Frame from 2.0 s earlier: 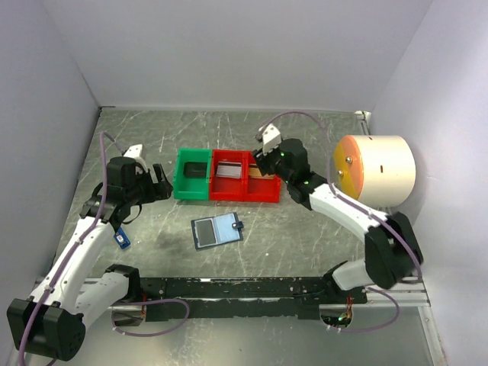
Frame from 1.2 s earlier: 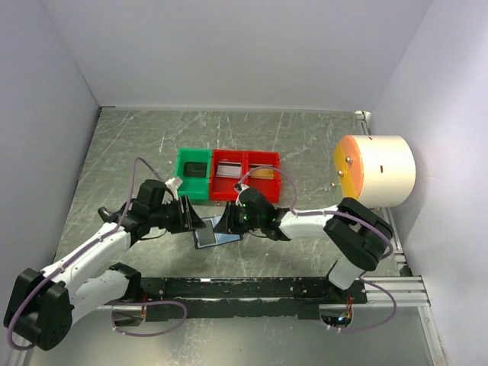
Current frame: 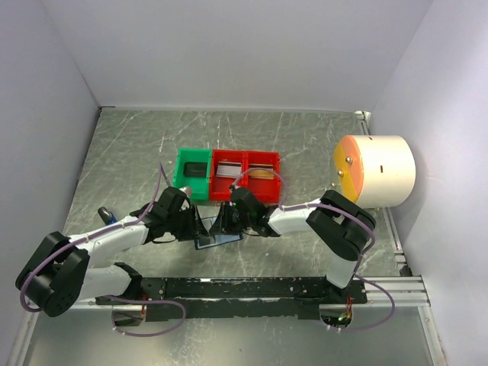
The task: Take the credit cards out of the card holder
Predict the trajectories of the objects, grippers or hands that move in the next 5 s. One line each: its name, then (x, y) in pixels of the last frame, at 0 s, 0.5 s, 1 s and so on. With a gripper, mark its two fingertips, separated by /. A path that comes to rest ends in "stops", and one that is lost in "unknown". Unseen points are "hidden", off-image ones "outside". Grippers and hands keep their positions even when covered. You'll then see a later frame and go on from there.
black credit card: (206, 233) (208, 232) (210, 232) (211, 232) (212, 231) (213, 231) (214, 230) (219, 230) (223, 230) (224, 229) (226, 223)
robot's right gripper: (211, 231)/(215, 232) (212, 231)/(216, 232) (216, 233)/(216, 233) (221, 232)/(222, 232) (221, 232)/(221, 233) (222, 231)/(223, 232) (219, 229)/(222, 230) (227, 229)/(228, 230) (221, 227)/(223, 228) (224, 227)/(224, 228) (227, 224)/(228, 224)

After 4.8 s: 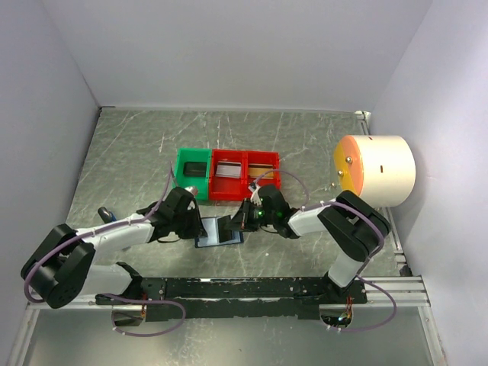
black credit card: (225, 229) (227, 217) (220, 187) (202, 164) (188, 165) hidden hidden hidden hidden (195, 169) (195, 169)
robot's left gripper: (204, 235)/(207, 235) (189, 229)/(203, 227) (149, 197)/(171, 191) (125, 191)/(149, 182) (118, 190)/(142, 180) (118, 190)/(142, 180) (118, 190)/(142, 181) (119, 191)/(142, 181) (123, 192)/(145, 183) (139, 193)/(160, 187) (189, 216)/(203, 214)
robot's right gripper: (225, 227)/(226, 227) (228, 216)/(229, 216) (225, 191)/(226, 191) (203, 165)/(204, 165) (191, 163)/(192, 162) (194, 164)/(194, 163) (197, 169)/(197, 166) (194, 172)/(197, 161) (205, 171)/(216, 160) (238, 212)/(251, 211) (234, 219)/(241, 221)

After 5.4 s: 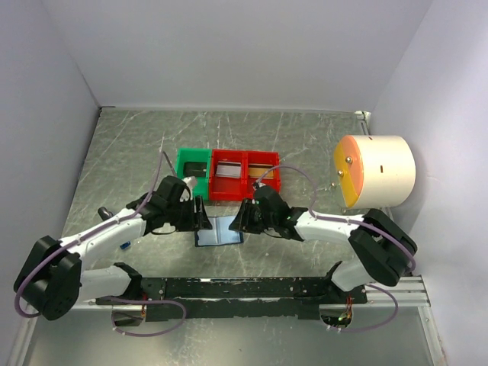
robot's left gripper: (199, 229)/(212, 227) (199, 237)/(210, 236) (202, 236)/(208, 236) (202, 236)/(207, 236) (203, 236)/(207, 236) (208, 235)/(209, 235) (210, 234)/(210, 234) (219, 230)/(219, 230) (221, 229)/(221, 229) (199, 230)/(203, 231) (187, 226)/(201, 226)
robot's right gripper: (230, 227)/(237, 229) (230, 233)/(238, 235) (232, 233)/(240, 234) (234, 232)/(243, 233) (232, 234)/(237, 235) (226, 234)/(230, 234) (235, 231)/(240, 232) (233, 231)/(238, 232) (232, 231)/(237, 232) (240, 219)/(249, 220) (219, 215)/(227, 214)

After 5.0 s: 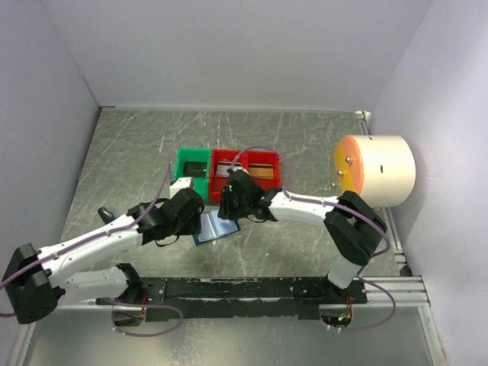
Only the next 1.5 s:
robot's left gripper: (186, 226)/(201, 225) (181, 226)/(199, 224) (170, 211)/(194, 208) (115, 151)/(145, 143)
robot's right gripper: (219, 215)/(228, 214) (228, 232)/(237, 230) (239, 194)/(264, 190) (285, 134)/(320, 136)

